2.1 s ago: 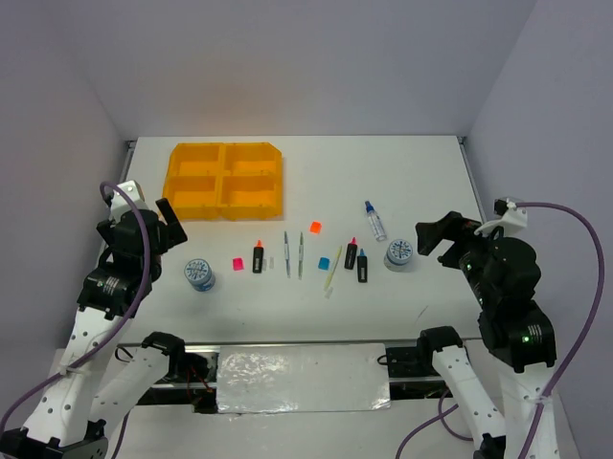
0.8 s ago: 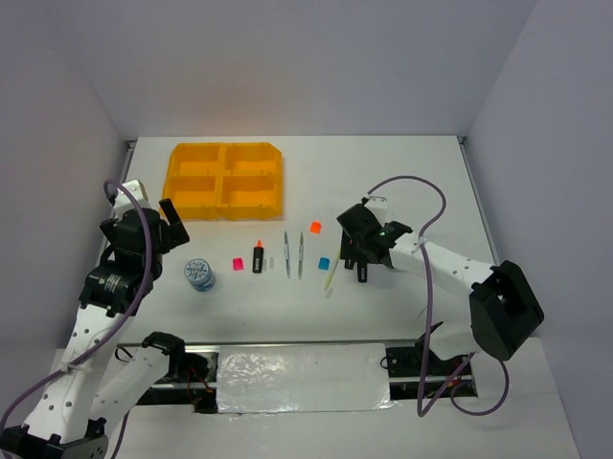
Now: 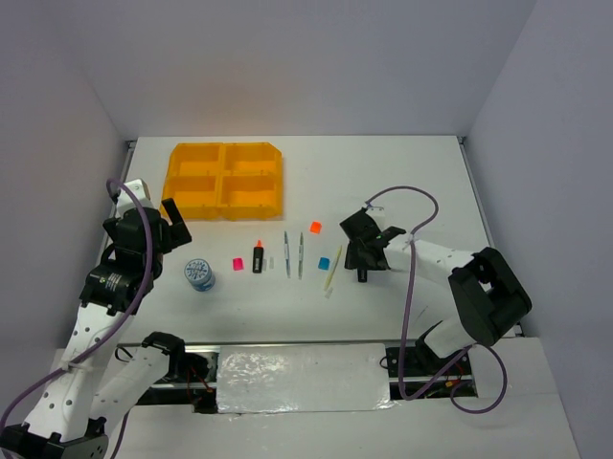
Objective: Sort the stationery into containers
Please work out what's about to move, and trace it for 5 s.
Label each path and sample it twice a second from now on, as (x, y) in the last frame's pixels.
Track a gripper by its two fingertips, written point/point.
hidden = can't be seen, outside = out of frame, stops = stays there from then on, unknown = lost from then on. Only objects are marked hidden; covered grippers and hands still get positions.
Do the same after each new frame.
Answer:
black highlighter with blue tip: (362, 266) (365, 265) (375, 257) (400, 241) (403, 252) (402, 253) (393, 255) (378, 257) (340, 268) (327, 276) (328, 278)
blue highlighter cap: (324, 263) (324, 263) (324, 263) (324, 263) (324, 263) (324, 263) hidden hidden (330, 223) (330, 240) (329, 243)
robot's left gripper: (142, 235)/(178, 223) (147, 233)/(182, 222) (208, 220)/(242, 213) (300, 240)/(324, 243) (310, 250)/(333, 255) (310, 258)/(329, 261) (315, 259)/(324, 260) (321, 245)/(331, 246) (329, 211)/(337, 216) (332, 228)/(335, 237) (331, 231)/(332, 242)
robot's right gripper: (357, 264)/(374, 265) (358, 270)/(370, 271) (367, 258)/(376, 260) (399, 247)/(409, 249) (398, 257)/(408, 258) (397, 259)/(407, 259) (395, 260)/(405, 260) (375, 262)/(384, 261) (335, 274)/(338, 270) (324, 282)/(323, 273) (326, 285)/(324, 276)

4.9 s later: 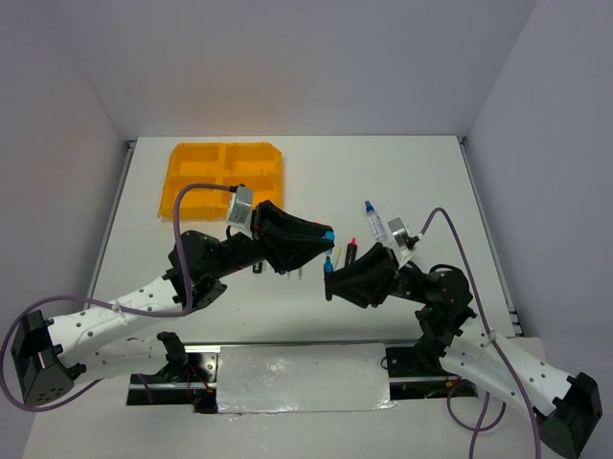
black highlighter with blue tip: (329, 278) (328, 278) (328, 278) (328, 273) (322, 262) (322, 247) (320, 246) (320, 246) (318, 244) (319, 260) (320, 283)
blue highlighter cap: (329, 242) (329, 247) (328, 249) (328, 249) (321, 241) (321, 228) (319, 228) (317, 228) (315, 227) (318, 246) (322, 270)
robot's left gripper: (331, 230)/(333, 240) (334, 236)/(334, 247) (331, 239)/(332, 249) (330, 238)/(331, 248) (324, 230)/(325, 240) (325, 234)/(330, 253) (327, 236)/(331, 250) (327, 235)/(331, 250) (323, 232)/(327, 243) (327, 243)/(330, 255) (333, 275)/(328, 291)
robot's right gripper: (326, 285)/(324, 276) (324, 284)/(323, 276) (326, 284)/(324, 275) (325, 279)/(324, 270) (319, 267)/(318, 257) (319, 256)/(320, 245) (317, 254)/(319, 243) (315, 253)/(317, 243) (312, 258)/(314, 244) (308, 276)/(311, 245) (324, 314)/(308, 279)

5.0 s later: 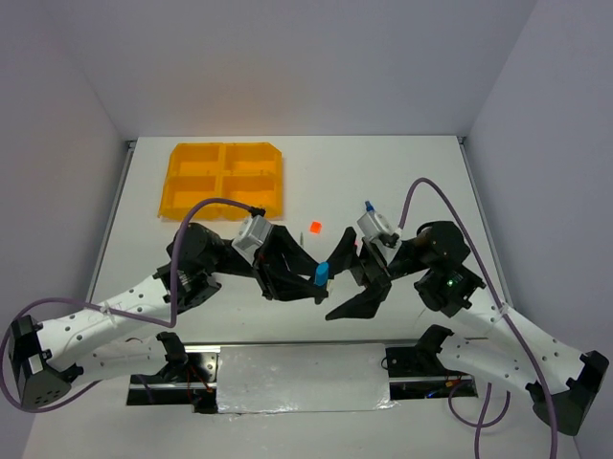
black highlighter with blue tip: (320, 285) (317, 287) (314, 275) (325, 249) (322, 249) (316, 262) (315, 262) (316, 258) (316, 254) stops
blue highlighter cap: (322, 273) (319, 276) (314, 262) (326, 233) (321, 236) (314, 249) (313, 249) (314, 244) (313, 240) (312, 239) (314, 234)
robot's left gripper: (333, 276)/(328, 292) (330, 281)/(325, 296) (329, 255)/(325, 285) (319, 231)/(330, 263) (302, 208)/(320, 238) (311, 212)/(325, 233) (318, 223)/(327, 238) (320, 223)/(328, 238) (320, 228)/(327, 244) (323, 237)/(326, 244) (316, 229)/(326, 257)
robot's right gripper: (325, 315)/(309, 280) (315, 298)/(310, 290) (311, 284)/(308, 277) (319, 256)/(319, 250) (316, 258)/(317, 252) (313, 273)/(313, 267) (313, 271)/(313, 266) (313, 268)/(314, 262) (312, 262)/(313, 256) stops

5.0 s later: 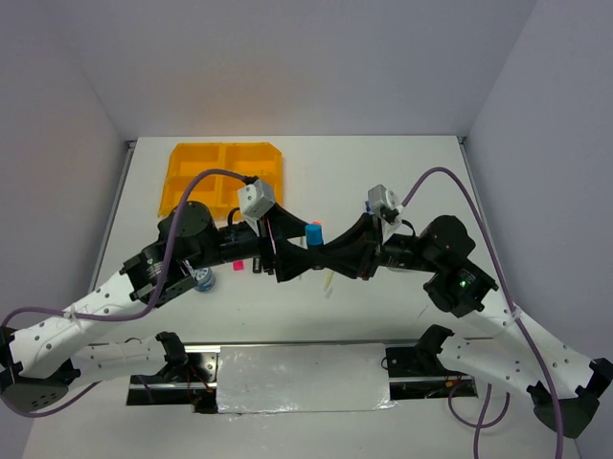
black highlighter with blue tip: (315, 250) (313, 251) (312, 251) (310, 251) (307, 253) (305, 249) (303, 241) (300, 234) (287, 223) (253, 195) (251, 183)
blue highlighter cap: (314, 234) (311, 236) (310, 236) (307, 236) (303, 238) (300, 234) (296, 226) (292, 218) (276, 209) (244, 182) (241, 171)
robot's left gripper: (316, 229)/(326, 257) (306, 207)/(320, 239) (311, 210)/(321, 229) (317, 222)/(319, 228) (312, 229)/(314, 235) (311, 224)/(312, 230) (307, 212)/(309, 217) (304, 209)/(306, 214) (284, 208)/(288, 211) (242, 171)/(246, 170) (234, 158)/(237, 155)
robot's right gripper: (312, 258)/(312, 252) (309, 258)/(309, 252) (309, 261)/(309, 255) (308, 258)/(309, 253) (305, 262)/(304, 256) (305, 255)/(304, 249) (299, 240)/(298, 233) (298, 236)/(298, 231) (300, 236)/(300, 218) (326, 212)/(347, 190) (326, 223)/(347, 208)

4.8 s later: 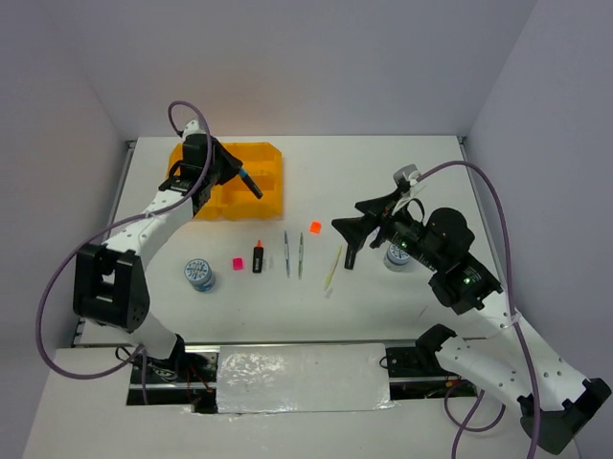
robot's left gripper: (235, 164)/(238, 162) (232, 160)/(241, 153) (221, 163)/(244, 147) (233, 214)/(261, 209) (243, 242)/(265, 241) (247, 249)/(265, 248) (247, 251)/(261, 251) (246, 254)/(260, 253) (243, 257)/(259, 256) (246, 259)/(259, 258) (245, 262)/(254, 261)
robot's right gripper: (333, 220)/(355, 204) (315, 207)/(336, 190) (303, 181)/(332, 174) (333, 198)/(365, 204) (337, 210)/(368, 217) (334, 213)/(365, 218) (332, 215)/(362, 219) (330, 216)/(360, 220) (326, 219)/(356, 222) (323, 219)/(353, 221) (308, 205)/(338, 209)

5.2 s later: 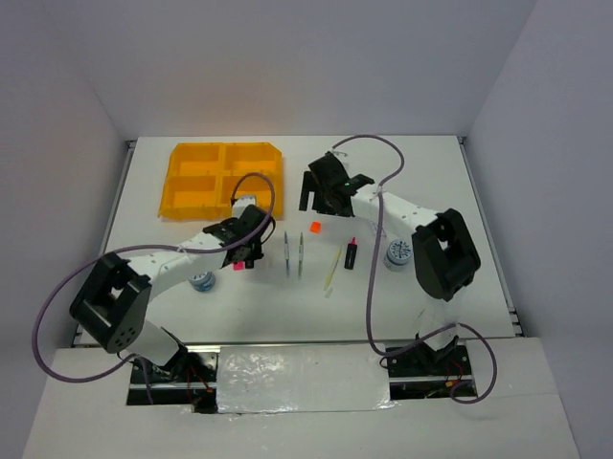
black highlighter with orange tip: (250, 251) (243, 234) (247, 238) (273, 254) (293, 257) (293, 258) (291, 260) (289, 259) (286, 258) (283, 248) (278, 240)
orange highlighter cap: (315, 227) (315, 227) (316, 229) (318, 227) (325, 208) (311, 226) (296, 230) (292, 233) (289, 235) (284, 229) (280, 221)
robot's left gripper: (243, 251)/(253, 251) (238, 225)/(249, 224) (237, 237)/(248, 237) (275, 252)/(282, 255) (295, 251)/(295, 259) (295, 253)/(293, 262) (293, 254)/(291, 263) (291, 252)/(290, 262) (289, 250)/(288, 260) (286, 243)/(286, 254) (274, 229)/(279, 239)
robot's right gripper: (306, 207)/(335, 211) (308, 221)/(330, 225) (314, 227)/(323, 229) (310, 218)/(318, 219) (322, 209)/(324, 203) (308, 228)/(308, 219) (293, 232)/(293, 223) (289, 238)/(289, 228) (286, 238)/(286, 228) (281, 251)/(281, 232) (272, 238)/(285, 217)

